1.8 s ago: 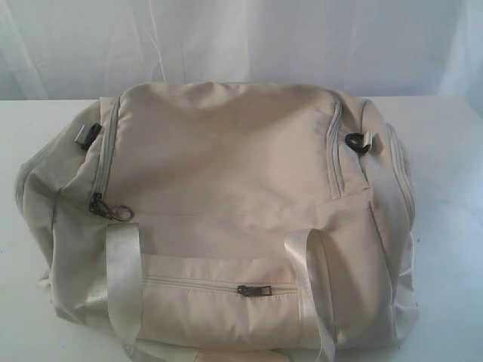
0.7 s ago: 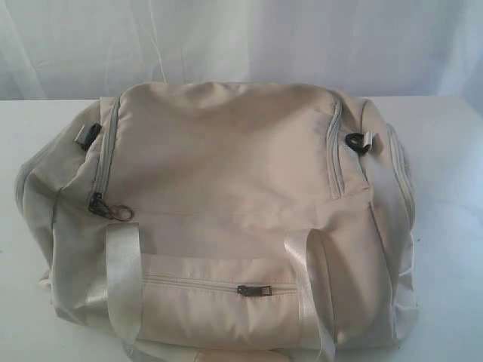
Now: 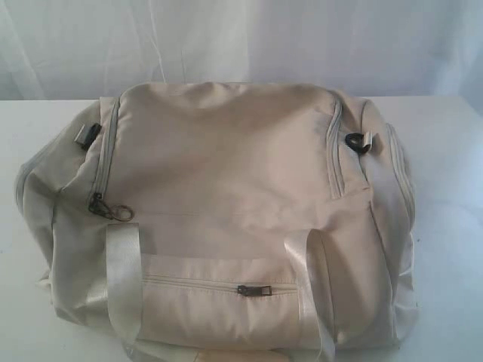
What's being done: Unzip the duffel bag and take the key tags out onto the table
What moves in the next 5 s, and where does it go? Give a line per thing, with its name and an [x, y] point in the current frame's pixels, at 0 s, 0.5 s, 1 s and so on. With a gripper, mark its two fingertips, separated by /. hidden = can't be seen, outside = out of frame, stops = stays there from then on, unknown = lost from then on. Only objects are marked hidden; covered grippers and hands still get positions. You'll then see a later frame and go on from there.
left gripper: outside outside outside outside outside outside outside [101, 195]/[98, 157] [113, 199]/[112, 166] [128, 198]/[117, 169] [130, 202]/[122, 174]
right gripper: outside outside outside outside outside outside outside [270, 203]/[269, 125] [225, 197]/[234, 141] [217, 200]/[216, 150] [197, 219]/[196, 169]

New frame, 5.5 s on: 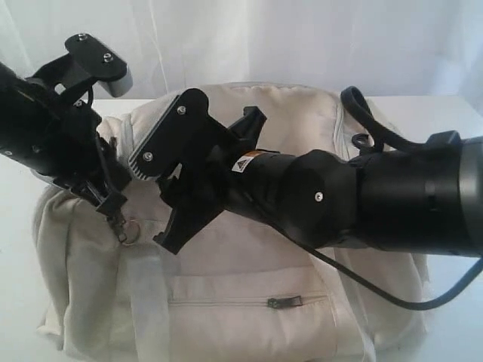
left gripper: [115, 210]/[124, 181] [103, 229]/[103, 200] [91, 249]/[82, 219] [88, 257]/[72, 227] [97, 248]/[80, 219] [102, 243]/[85, 215] [102, 243]/[85, 215] [103, 243]/[85, 215] [106, 240]/[88, 213] [101, 244]/[83, 217] [91, 245]/[75, 217]
right gripper: [163, 244]/[166, 195] [150, 265]/[152, 214] [137, 285]/[137, 233] [129, 296]/[128, 244] [126, 293]/[128, 243] [123, 290]/[127, 244] [122, 286]/[125, 247] [121, 284]/[124, 249] [121, 294]/[128, 260] [111, 242]/[125, 218] [109, 251]/[126, 198]

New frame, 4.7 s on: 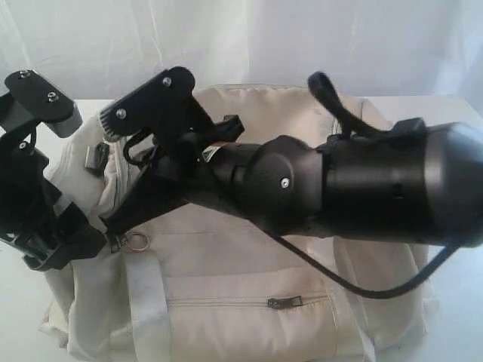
beige duffel bag: [234, 229] [234, 229] [234, 229] [234, 229] [234, 229] [235, 229] [238, 227] [241, 225] [243, 224] [247, 216] [248, 211]
left gripper: [100, 246]/[82, 219] [89, 243]/[74, 216] [82, 237]/[70, 211] [81, 237]/[69, 211] [80, 237]/[68, 211] [79, 254]/[68, 228] [81, 267]/[75, 235] [88, 262]/[84, 230] [88, 249]/[87, 216] [92, 188]/[104, 161] [118, 149]/[138, 127]
right gripper: [107, 225]/[125, 204] [110, 260]/[126, 208] [113, 285]/[124, 241] [105, 281]/[115, 245] [97, 268]/[108, 242] [88, 224]/[100, 204] [81, 176]/[93, 160] [104, 132]/[115, 121] [136, 122]/[144, 112] [153, 78]/[158, 69] [151, 49]/[154, 39]

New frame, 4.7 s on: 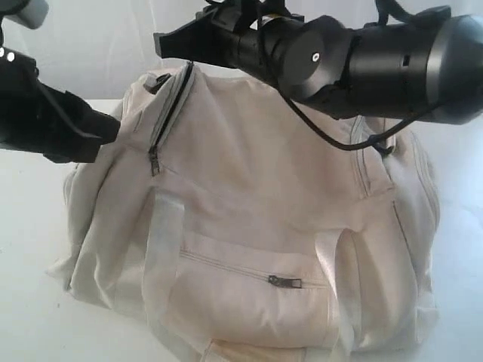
beige duffel bag: [249, 211] [248, 210] [248, 212] [244, 219] [236, 232] [235, 239] [249, 231] [249, 229] [251, 229] [249, 232] [242, 231]
left gripper: [94, 152]/[115, 130] [138, 146]/[158, 124] [167, 142]/[165, 115] [166, 155]/[157, 125] [127, 171]/[126, 136] [62, 195]/[78, 154] [45, 219]/[76, 175] [109, 219]/[130, 176] [163, 240]/[168, 207] [155, 263]/[145, 222] [123, 275]/[107, 233]
right gripper: [158, 50]/[162, 41] [144, 47]/[147, 38] [127, 56]/[130, 47] [116, 74]/[119, 65] [98, 97]/[101, 88] [107, 110]/[110, 101] [156, 96]/[159, 87] [144, 89]/[147, 80] [116, 78]/[119, 69] [118, 103]/[123, 88] [150, 115]/[160, 82]

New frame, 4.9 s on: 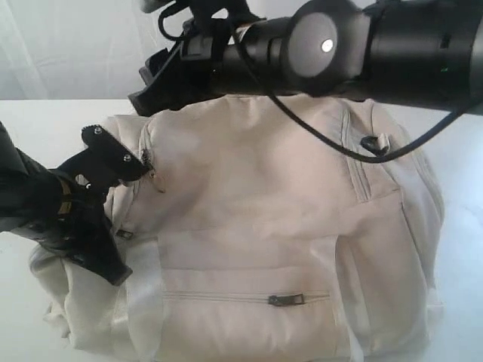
beige duffel bag: [243, 231] [240, 231] [238, 231] [222, 240] [196, 256] [192, 258] stops
left gripper: [125, 277]/[107, 234] [119, 270]/[106, 230] [114, 264]/[105, 226] [102, 249]/[95, 215] [87, 230]/[79, 198] [82, 211]/[77, 181] [73, 204]/[69, 177] [71, 207]/[66, 181] [72, 216]/[71, 191] [62, 216]/[59, 193] [67, 210]/[61, 186]
right gripper: [136, 106]/[145, 72] [204, 153]/[223, 122] [273, 200]/[301, 172] [265, 244]/[295, 209] [207, 286]/[233, 238] [202, 230]/[197, 189] [183, 192]/[165, 159] [148, 215]/[140, 180] [137, 230]/[131, 193] [136, 234]/[127, 194] [134, 246]/[118, 203]

